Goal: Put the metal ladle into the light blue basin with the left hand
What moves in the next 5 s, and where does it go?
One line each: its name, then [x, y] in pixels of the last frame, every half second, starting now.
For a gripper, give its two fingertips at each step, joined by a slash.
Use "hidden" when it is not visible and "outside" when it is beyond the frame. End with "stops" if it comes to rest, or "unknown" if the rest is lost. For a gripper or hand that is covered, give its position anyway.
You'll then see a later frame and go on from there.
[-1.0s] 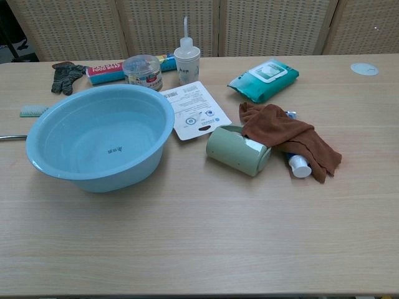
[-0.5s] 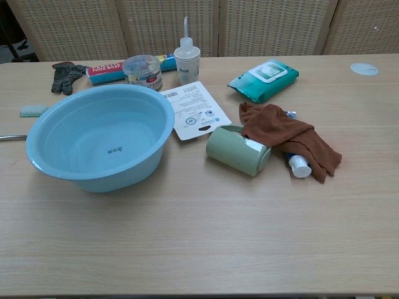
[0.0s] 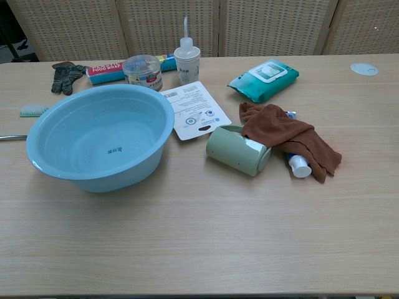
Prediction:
metal ladle: [15, 137] [15, 137] [15, 137] [15, 137] [15, 137] [15, 138] [14, 141] [12, 128] hidden [5, 88] [48, 94]

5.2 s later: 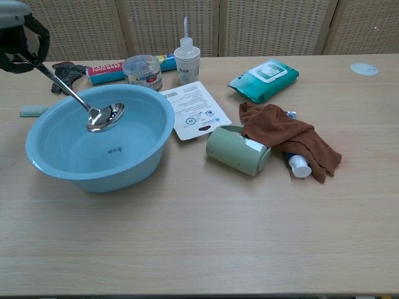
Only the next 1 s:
metal ladle: [77, 98] [110, 126] [114, 134]
black robot gripper: [31, 67]/[39, 62] [70, 96]/[77, 91] [77, 104]/[85, 100]

